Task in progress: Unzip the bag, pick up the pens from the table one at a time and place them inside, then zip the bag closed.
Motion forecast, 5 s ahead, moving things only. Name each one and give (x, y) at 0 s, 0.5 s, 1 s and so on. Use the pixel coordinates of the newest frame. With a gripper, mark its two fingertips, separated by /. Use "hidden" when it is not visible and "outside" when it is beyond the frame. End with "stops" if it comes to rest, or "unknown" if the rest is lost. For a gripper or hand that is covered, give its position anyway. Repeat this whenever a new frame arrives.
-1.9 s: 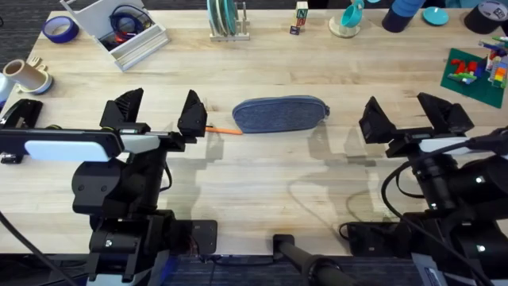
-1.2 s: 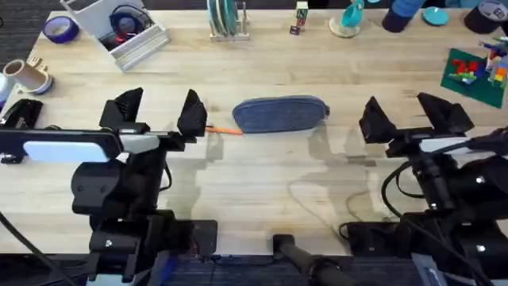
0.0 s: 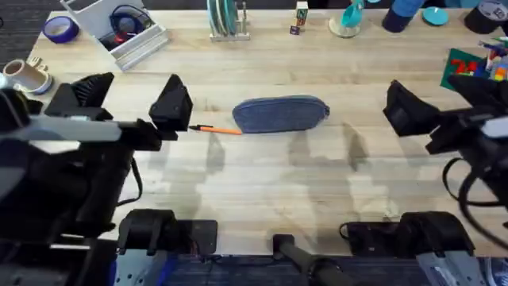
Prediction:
left gripper: (112, 73)/(175, 75) (144, 63)/(184, 70) (170, 56)/(193, 63) (182, 54)/(200, 58) (185, 55)/(203, 59) (192, 63)/(212, 70) (189, 68)/(222, 90) (188, 64)/(221, 97) (201, 67)/(221, 100) (214, 78)/(225, 109) (223, 85)/(228, 115)
right gripper: (394, 80)/(449, 77) (390, 77)/(431, 74) (385, 78)/(413, 74) (380, 82)/(401, 78) stops

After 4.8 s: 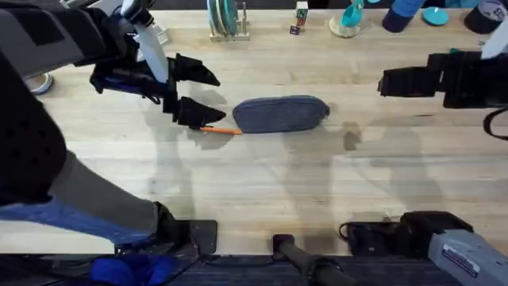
left gripper: (220, 84)/(226, 114) (228, 86)/(232, 117) (237, 87)/(237, 120) (245, 89)/(243, 122) (244, 93)/(243, 116) (243, 98)/(244, 110) stops
right gripper: (379, 84)/(399, 79) (379, 84)/(399, 79) (379, 84)/(399, 79) (379, 84)/(399, 79) (379, 85)/(399, 79) (379, 86)/(399, 80) (379, 94)/(412, 80) (382, 106)/(421, 75) (378, 110)/(411, 71) (368, 107)/(395, 71) (360, 103)/(381, 71)

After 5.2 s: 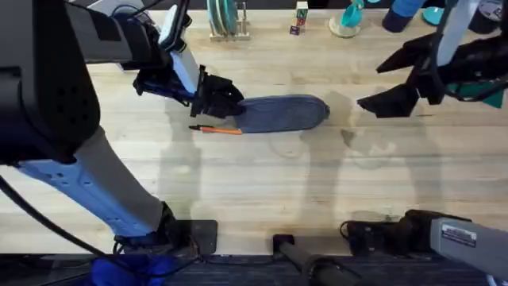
right gripper: (357, 101)/(376, 71) (356, 95)/(373, 71) (351, 100)/(364, 80) (347, 101)/(360, 81) (334, 111)/(343, 91) (324, 118)/(331, 98) (319, 118)/(326, 99) (320, 114)/(324, 104) (320, 112)/(323, 107) (320, 111)/(323, 108) (323, 109)/(326, 106)

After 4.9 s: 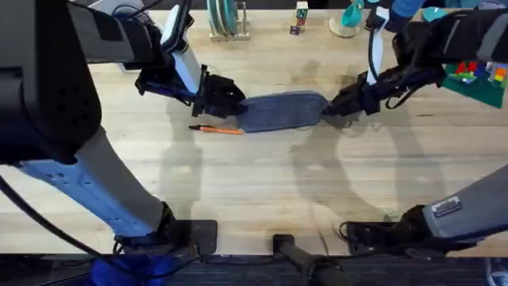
right gripper: (322, 112)/(325, 109) (328, 96)/(329, 94) (325, 93)/(327, 91) (321, 94)/(323, 91) (304, 87)/(306, 85) (285, 90)/(286, 88) (267, 96)/(269, 93) (256, 99)/(258, 96) (249, 102)/(251, 99) (247, 106)/(247, 99) (243, 118)/(250, 94)

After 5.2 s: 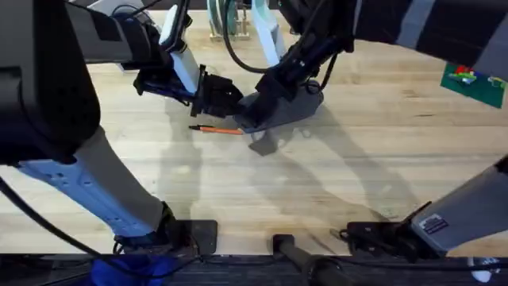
left gripper: (243, 99)/(245, 108) (243, 99)/(245, 108) (247, 97)/(245, 114) (241, 81)/(241, 112) (223, 66)/(231, 94) (201, 61)/(222, 87) (180, 55)/(213, 79) (161, 71)/(208, 100) (160, 83)/(209, 108) (160, 87)/(209, 111) (160, 87)/(209, 111)
right gripper: (242, 123)/(258, 87) (246, 118)/(263, 80) (259, 113)/(276, 76) (276, 108)/(298, 71) (299, 108)/(327, 72) (311, 107)/(344, 70) (324, 105)/(361, 67) (340, 90)/(370, 61) (349, 69)/(375, 47) (347, 58)/(367, 40) (330, 69)/(344, 50)

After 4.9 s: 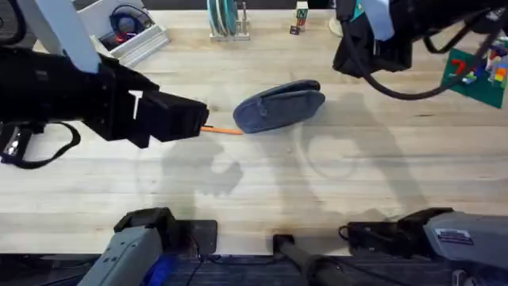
right gripper: (333, 67)/(348, 48) (318, 77)/(327, 60) (313, 83)/(317, 72) (308, 90)/(307, 83) (306, 100)/(304, 92) (305, 104)/(301, 91) (306, 115)/(294, 82) (306, 115)/(294, 82) (307, 114)/(296, 80) (311, 105)/(305, 68) (315, 96)/(314, 53)

